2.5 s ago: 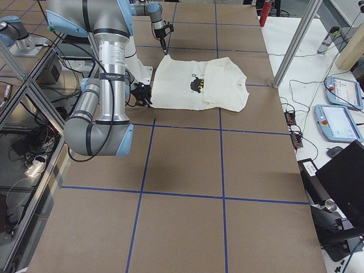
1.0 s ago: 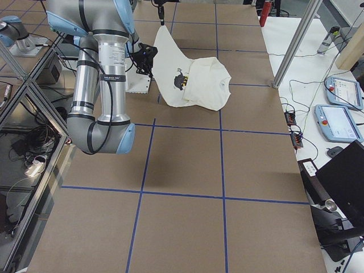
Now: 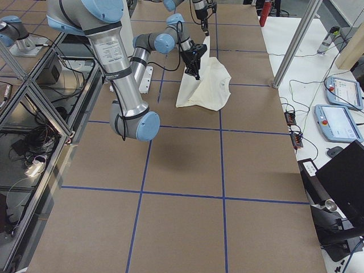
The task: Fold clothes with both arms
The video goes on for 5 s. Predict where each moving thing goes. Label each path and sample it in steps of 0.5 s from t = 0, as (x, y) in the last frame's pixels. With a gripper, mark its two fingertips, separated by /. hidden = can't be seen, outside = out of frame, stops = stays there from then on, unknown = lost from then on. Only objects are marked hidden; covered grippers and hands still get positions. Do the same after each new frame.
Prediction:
cream T-shirt with black print: (205, 81) (205, 83) (206, 84) (206, 84) (206, 84) (206, 84) (206, 84) (207, 83) (212, 76) (218, 74) (223, 72)
robot's left gripper: (208, 36)/(208, 36) (220, 51)/(220, 51) (223, 58)/(223, 58) (223, 55)/(222, 58) (208, 47)/(205, 53) (192, 55)/(191, 58) (189, 60)/(188, 62) (193, 58)/(193, 58) (216, 48)/(216, 48) (240, 51)/(240, 51) (244, 51)/(243, 53)
robot's right gripper: (199, 80)/(199, 80) (220, 99)/(220, 99) (226, 106)/(226, 106) (228, 99)/(225, 105) (227, 93)/(224, 104) (227, 92)/(224, 103) (227, 92)/(224, 103) (227, 92)/(224, 103) (227, 92)/(224, 103) (227, 90)/(224, 101) (225, 87)/(222, 97)

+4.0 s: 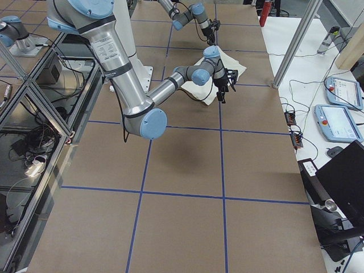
cream T-shirt with black print: (212, 76) (218, 74) (223, 72) (226, 71) (225, 71) (225, 71) (225, 71) (225, 71) (219, 79) (215, 83) (213, 84)
robot's left gripper: (215, 48)/(215, 48) (240, 51)/(240, 51) (244, 51)/(243, 53) (237, 44)/(234, 50) (231, 42)/(228, 47) (231, 42)/(228, 47) (231, 42)/(228, 47) (230, 42)/(228, 47) (230, 43)/(227, 47) (227, 45)/(224, 50) (211, 52)/(208, 55)
robot's right gripper: (227, 92)/(224, 103) (227, 90)/(224, 101) (225, 87)/(222, 97) (227, 79)/(222, 89) (227, 78)/(223, 85) (220, 81)/(217, 87) (218, 84)/(215, 89) (217, 85)/(217, 86) (208, 90)/(207, 91) (198, 95)/(197, 97) (195, 84)/(191, 94)

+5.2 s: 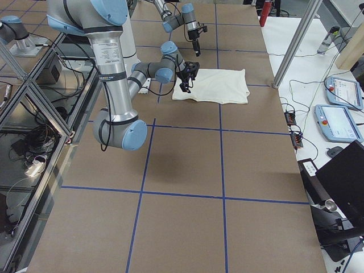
robot's left gripper: (199, 55)/(198, 57) (183, 66)/(183, 67) stops
robot's right gripper: (194, 81)/(190, 93) (194, 80)/(190, 92) (194, 80)/(190, 92) (194, 81)/(190, 92) (194, 81)/(190, 93) (195, 86)/(189, 97) (194, 88)/(188, 97) (186, 85)/(179, 92) (181, 84)/(173, 90) (182, 83)/(175, 89) (183, 83)/(176, 88)

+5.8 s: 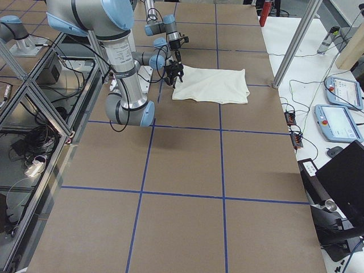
cream T-shirt with black print: (212, 85) (212, 85) (212, 85) (204, 83) (193, 80) (183, 77) (190, 79) (196, 80) (198, 82) stops
robot's left gripper: (181, 67)/(181, 67) (181, 67)/(181, 67) (181, 67)/(181, 67) (180, 63)/(180, 63) (173, 45)/(173, 46) (172, 46)/(172, 46) (190, 51)/(190, 51) (206, 58)/(206, 58) (213, 65)/(213, 65) (214, 69)/(214, 69) (216, 63)/(215, 67)
robot's right gripper: (182, 83)/(175, 88) (182, 84)/(176, 88) (180, 85)/(180, 86) (181, 81)/(181, 81) (169, 67)/(169, 67) (172, 67)/(172, 68) (189, 74)/(188, 75) (199, 79)/(199, 79) (209, 85)/(209, 85) (211, 87)/(211, 88) (215, 81)/(210, 87)

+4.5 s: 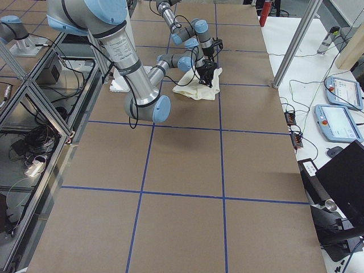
robot's left gripper: (214, 69)/(214, 69) (216, 61)/(215, 66) (216, 57)/(214, 63) stops
robot's right gripper: (211, 87)/(211, 88) (215, 80)/(210, 87) (207, 78)/(202, 87) (202, 83)/(199, 90) (201, 90)/(200, 92) (212, 94)/(212, 94) (218, 89)/(218, 95) (208, 82)/(208, 92) (201, 86)/(201, 94) (199, 88)/(199, 95) (200, 91)/(200, 92)

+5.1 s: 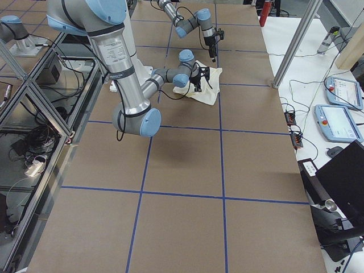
robot's left gripper: (215, 57)/(214, 62) (215, 57)/(214, 63) (213, 59)/(211, 63) (202, 65)/(201, 67) (200, 68)/(199, 68) (199, 70)/(198, 70) (193, 73)/(191, 73) (191, 73)/(189, 73) (190, 73)/(190, 73) (189, 71)/(189, 71) (194, 65)/(192, 64)
robot's right gripper: (201, 91)/(201, 92) (212, 94)/(212, 94) (218, 89)/(218, 92) (223, 80)/(222, 91) stops

